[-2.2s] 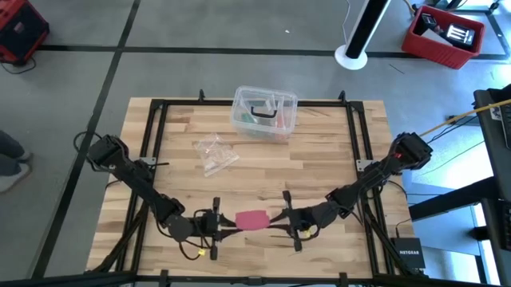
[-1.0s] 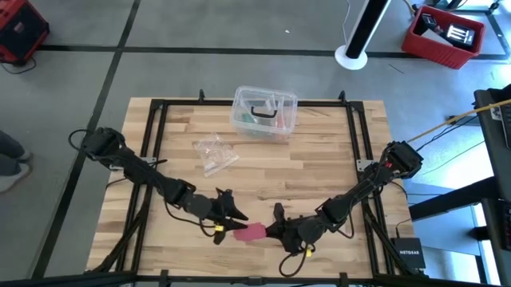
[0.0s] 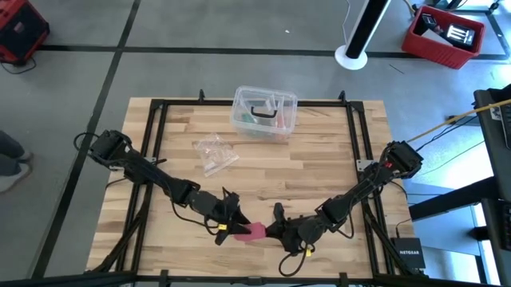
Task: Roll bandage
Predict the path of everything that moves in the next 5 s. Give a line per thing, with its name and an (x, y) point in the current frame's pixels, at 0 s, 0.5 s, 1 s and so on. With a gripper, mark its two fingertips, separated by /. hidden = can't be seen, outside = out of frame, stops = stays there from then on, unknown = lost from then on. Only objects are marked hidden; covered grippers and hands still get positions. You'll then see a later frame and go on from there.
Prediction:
pink bandage: (249, 231) (249, 231) (250, 232) (251, 233) (250, 236) (248, 240) (248, 244) (249, 246) (252, 232) (262, 210) (280, 181)
robot's left gripper: (252, 227)/(251, 233) (252, 228)/(252, 228) (254, 243)/(254, 243) (252, 242)/(252, 242) (253, 226)/(253, 226) (252, 230)/(252, 230) (253, 231)/(252, 236) (253, 239)/(250, 249) (251, 223)/(249, 234) (224, 187)/(227, 195) (221, 171)/(224, 178)
robot's right gripper: (262, 233)/(262, 232) (262, 233)/(262, 232) (262, 228)/(262, 227) (262, 230)/(262, 229) (263, 244)/(263, 243) (263, 247)/(263, 246) (262, 248)/(262, 247) (262, 249)/(261, 248) (262, 247)/(262, 246) (270, 217)/(270, 216) (287, 188)/(288, 187)

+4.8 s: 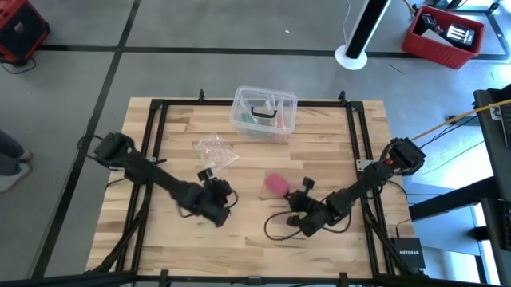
pink bandage: (277, 185) (286, 173) (288, 179) (291, 194) stops
clear plastic bag: (216, 154) (216, 154) (216, 154) (216, 154) (214, 153) (209, 164) (217, 194) (221, 206) (221, 205) (221, 207) (226, 217)
robot's left gripper: (225, 182)/(228, 190) (219, 164)/(223, 170) (221, 169)/(221, 169) (229, 199)/(229, 200) (216, 161)/(220, 167) (220, 169)/(225, 176) (222, 202)/(225, 209) (232, 207)/(233, 217) (226, 215)/(227, 226) (225, 216)/(225, 221) (228, 225)/(228, 225)
robot's right gripper: (283, 194)/(283, 194) (291, 183)/(293, 181) (290, 198)/(294, 190) (288, 215)/(289, 206) (280, 206)/(282, 197) (276, 200)/(279, 191) (270, 207)/(270, 197) (271, 212)/(271, 202) stops

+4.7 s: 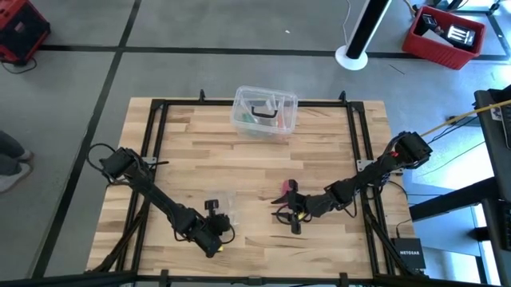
clear plastic bag: (221, 209) (230, 223) (236, 227) (239, 229) (241, 231) (244, 234) (244, 232) (244, 229) (244, 227) stops
robot's left gripper: (225, 219)/(225, 220) (234, 236)/(234, 236) (239, 245)/(239, 245) (241, 247)/(241, 248) (241, 249)/(241, 249) (245, 250)/(245, 250) (246, 248)/(246, 249) (248, 240)/(249, 248) (253, 234)/(253, 240) (253, 231)/(254, 236) (251, 231)/(251, 233)
robot's right gripper: (271, 213)/(271, 203) (270, 217)/(269, 207) (279, 243)/(276, 232) (269, 247)/(267, 237) (269, 241)/(266, 232) (259, 254)/(256, 245) (253, 245)/(253, 244) (254, 243)/(254, 242) (251, 239)/(251, 239) (250, 238)/(250, 238) (249, 234)/(249, 234)

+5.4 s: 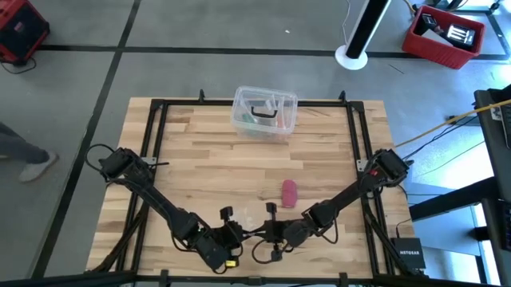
robot's left gripper: (248, 237)/(248, 238) (233, 242)/(233, 243) (221, 247)/(221, 249) (228, 237)/(231, 246) (232, 229)/(235, 241) (236, 223)/(240, 234) stops

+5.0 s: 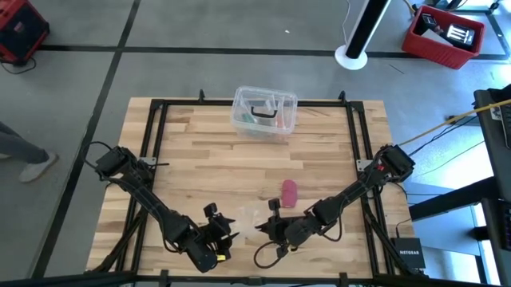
clear plastic bag: (245, 220) (244, 220) (244, 223) (246, 228) (247, 232) (249, 235) (250, 235) (252, 233) (254, 231) stops
robot's left gripper: (235, 221)/(239, 232) (234, 224)/(237, 235) (234, 226)/(237, 237) (234, 228)/(235, 240) (242, 238)/(239, 249) (249, 241)/(247, 247) (248, 250)/(248, 250) (252, 243)/(252, 243) (257, 234)/(257, 234) (257, 234)/(257, 234) (247, 239)/(247, 239)
robot's right gripper: (256, 228)/(256, 228) (255, 228)/(255, 228) (256, 230)/(256, 230) (259, 239)/(259, 239) (256, 244)/(256, 244) (257, 245)/(257, 244) (257, 241)/(256, 238) (278, 237)/(276, 226) (270, 240)/(270, 229) (258, 237)/(258, 233) (264, 238)/(264, 238)

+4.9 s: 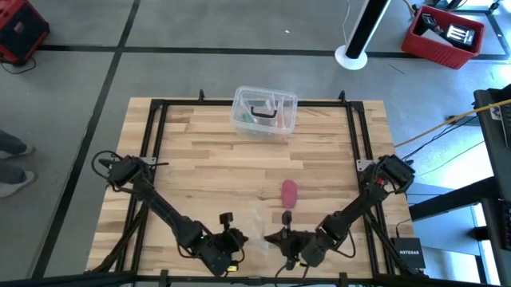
clear plastic bag: (257, 232) (256, 232) (256, 233) (255, 231) (254, 232) (252, 223) (253, 218) (254, 213) (255, 209) (260, 211) (262, 212)
robot's left gripper: (249, 238)/(249, 238) (255, 236)/(256, 242) (258, 234)/(259, 244) (258, 236)/(258, 236) (240, 239)/(240, 239) (239, 232)/(239, 236) (250, 238)/(251, 245) (250, 224)/(251, 229) (248, 216)/(251, 221) stops
robot's right gripper: (264, 237)/(264, 237) (264, 239)/(264, 239) (262, 240)/(262, 239) (262, 239)/(262, 239) (267, 235)/(267, 235) (261, 228)/(261, 228) (260, 222)/(260, 222) (258, 220)/(258, 219) (258, 220)/(258, 220) stops

